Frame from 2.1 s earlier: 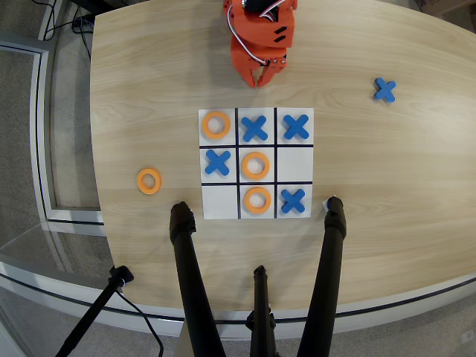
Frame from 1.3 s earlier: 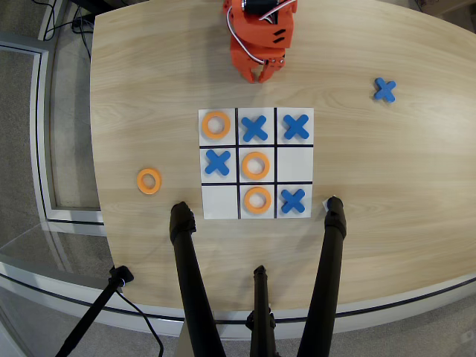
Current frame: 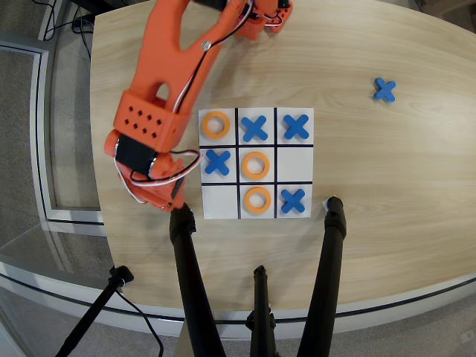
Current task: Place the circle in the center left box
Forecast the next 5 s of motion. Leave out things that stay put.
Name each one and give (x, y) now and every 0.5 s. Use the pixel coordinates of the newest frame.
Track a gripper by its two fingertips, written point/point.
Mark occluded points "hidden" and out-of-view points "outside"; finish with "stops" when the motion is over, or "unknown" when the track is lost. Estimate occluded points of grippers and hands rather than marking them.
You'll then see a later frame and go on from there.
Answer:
orange ring: hidden hidden hidden hidden hidden hidden hidden hidden (285, 152) (291, 159) (296, 163)
gripper: (158, 193)/(177, 203) (154, 191)/(174, 201) (146, 186)/(164, 196) (148, 181)/(166, 192) (153, 176)/(170, 186) (154, 175)/(158, 178) (159, 176)/(161, 178) (239, 173)/(243, 174) (305, 146)/(308, 146) (299, 159)/(302, 159) (309, 163)/(312, 163)

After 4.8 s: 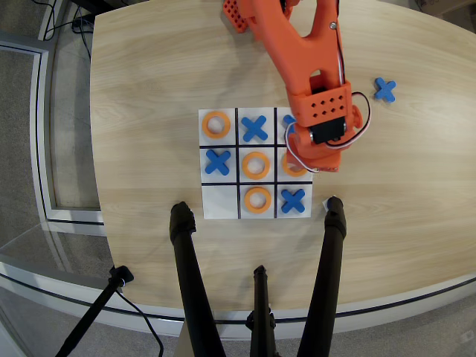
gripper: (305, 163)/(308, 164) (308, 164)/(311, 164) (302, 165)/(306, 166) (300, 170)/(313, 172) (260, 134)/(275, 136) (262, 96)/(275, 97) (263, 96)/(276, 96) (236, 86)/(236, 86) (183, 15)/(183, 15) (185, 7)/(185, 7) (185, 7)/(185, 7)

